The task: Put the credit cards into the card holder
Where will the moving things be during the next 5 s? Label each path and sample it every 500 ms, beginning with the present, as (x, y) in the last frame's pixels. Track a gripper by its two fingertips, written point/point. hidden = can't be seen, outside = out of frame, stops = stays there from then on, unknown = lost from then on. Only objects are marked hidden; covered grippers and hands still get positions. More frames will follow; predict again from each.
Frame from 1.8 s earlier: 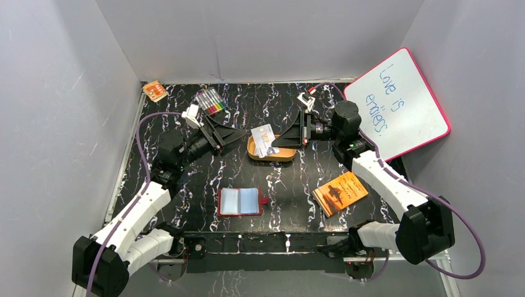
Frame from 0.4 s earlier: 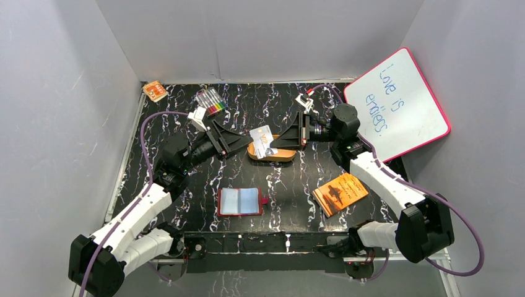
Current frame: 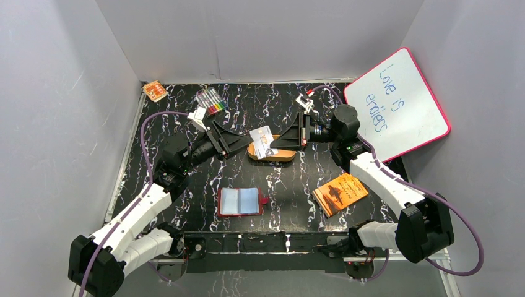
silver credit card: (264, 143) (264, 142) (264, 142) (263, 143) (263, 143) (262, 143) (261, 143) (265, 152) (265, 156) (266, 157) (270, 163)
silver credit card: (262, 142) (262, 141) (262, 141) (262, 142) (260, 143) (259, 143) (259, 142) (258, 143) (256, 147) (255, 147) (254, 133)
robot's left gripper: (248, 144)/(252, 139) (248, 146)/(252, 141) (245, 144)/(249, 139) (247, 145)/(251, 140) (249, 145)/(253, 140) (253, 141)/(254, 139) (253, 138)/(253, 138) (253, 138)/(253, 138) (249, 142)/(249, 142) (248, 139)/(248, 138) (245, 123)/(245, 122)
robot's right gripper: (270, 144)/(270, 144) (270, 144)/(270, 144) (270, 144)/(270, 144) (269, 145)/(269, 145) (268, 146)/(268, 146) (266, 146)/(266, 146) (266, 145)/(266, 145) (266, 146)/(266, 146) (265, 149)/(265, 149) (267, 151)/(267, 151) (271, 157)/(271, 157)

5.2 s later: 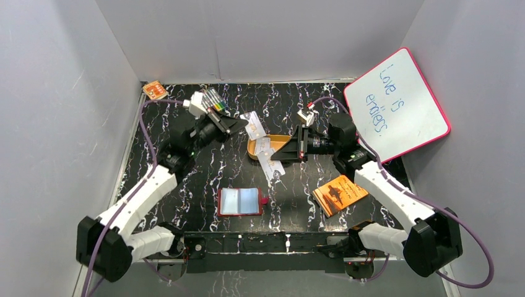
silver credit card: (272, 165) (291, 174) (293, 174) (293, 174) (292, 174) (266, 190) (248, 202) stops
silver credit card: (253, 126) (261, 141) (260, 142) (261, 145) stops
robot's left gripper: (246, 121)/(246, 120) (258, 133)/(259, 132) (258, 134)/(259, 134) (259, 140)/(260, 139) (247, 135)/(260, 130) (223, 156)/(235, 152) (218, 184)/(224, 181) (215, 197)/(220, 193) (215, 201)/(219, 198) (215, 202)/(222, 196) (216, 202)/(223, 196)
robot's right gripper: (271, 156)/(271, 156) (292, 167)/(292, 167) (293, 168)/(293, 168) (293, 168)/(293, 168) (292, 168)/(292, 168) (259, 187)/(259, 187) (247, 197)/(247, 197) stops

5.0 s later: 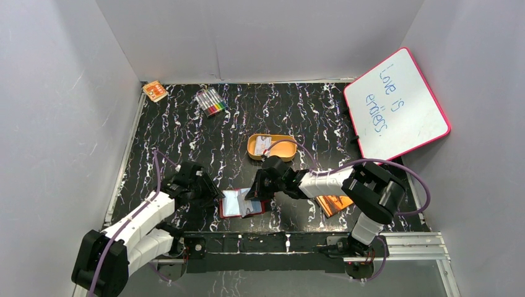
robot's left gripper: (215, 202)/(224, 196) (217, 201)/(223, 197) (218, 201)/(223, 197) (218, 201)/(223, 197) (218, 201)/(223, 197) (216, 201)/(222, 197) (212, 200)/(215, 197) (213, 202)/(213, 201) (217, 201)/(218, 200) stops
robot's right gripper: (246, 198)/(246, 198) (247, 195)/(247, 195) (247, 197)/(247, 197) (245, 198)/(245, 198) (244, 194)/(244, 194) (242, 193)/(242, 193) (241, 193)/(241, 193) (240, 194)/(240, 194) (238, 195)/(238, 195) stops

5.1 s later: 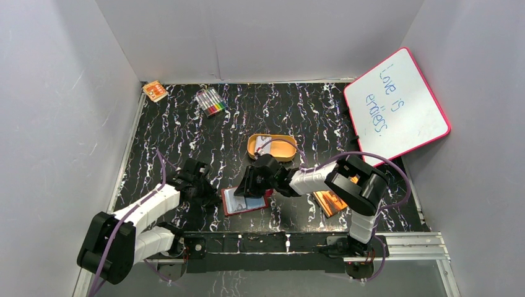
silver credit card: (237, 201) (238, 201) (238, 201) (242, 201) (251, 198) (255, 197) stops
red card holder: (246, 200) (247, 200) (247, 200) (252, 199) (261, 195) (266, 194) stops
robot's left gripper: (220, 199)/(221, 199) (221, 199)/(222, 198) (222, 198)/(223, 198) (222, 198)/(222, 198) (222, 198)/(222, 198) (222, 198)/(223, 198) (223, 198)/(223, 197) (223, 198)/(224, 197) (226, 193)/(227, 193) (245, 178)/(245, 178) (249, 183)/(249, 183)
robot's right gripper: (235, 193)/(241, 195) (235, 194)/(240, 195) (233, 194)/(238, 196) (234, 194)/(243, 195) (236, 191)/(250, 192) (239, 191)/(258, 190) (242, 187)/(262, 185) (254, 187)/(265, 186) (267, 202)/(268, 202) (264, 208)/(264, 208) (265, 209)/(265, 209)

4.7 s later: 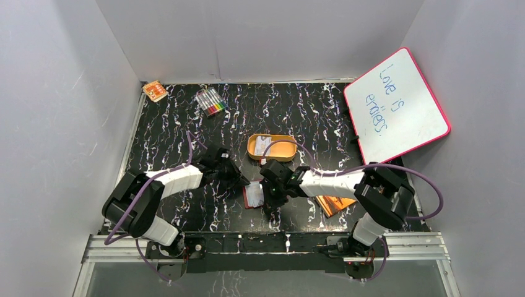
robot's left gripper: (249, 183)/(249, 182) (248, 184)/(248, 183) (247, 183)/(247, 182) (241, 185)/(242, 185) (240, 190)/(240, 189) stops
robot's right gripper: (265, 209)/(265, 209) (263, 205)/(263, 205) (261, 202)/(261, 202) (263, 188)/(264, 188) (265, 190)/(265, 190) (266, 192)/(266, 192) (263, 193)/(263, 193) (264, 191)/(264, 191) (268, 192)/(268, 192) (266, 195)/(266, 195) (262, 196)/(262, 196)

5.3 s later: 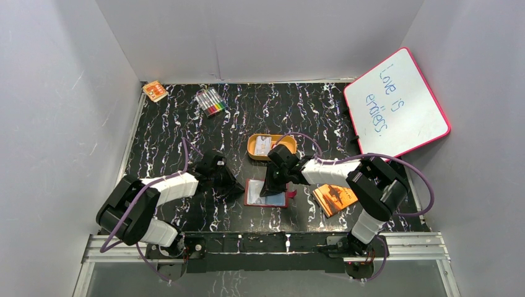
robot's left gripper: (243, 189)/(244, 189) (240, 191)/(241, 191) (239, 194)/(247, 188) (250, 197)/(253, 196) (251, 197)/(251, 197) (250, 197)/(251, 197) (253, 198)/(254, 198) (252, 199)/(253, 198) (251, 199)/(252, 199) (251, 199)/(252, 198) (255, 185)/(256, 185)
robot's right gripper: (261, 194)/(261, 194) (264, 191)/(265, 192) (265, 193)/(267, 193) (264, 194)/(266, 194) (268, 194)/(271, 194) (266, 194)/(275, 196) (264, 195)/(272, 197) (266, 192)/(275, 195) (268, 194)/(276, 196) (266, 191)/(274, 192) (268, 195)/(275, 197)

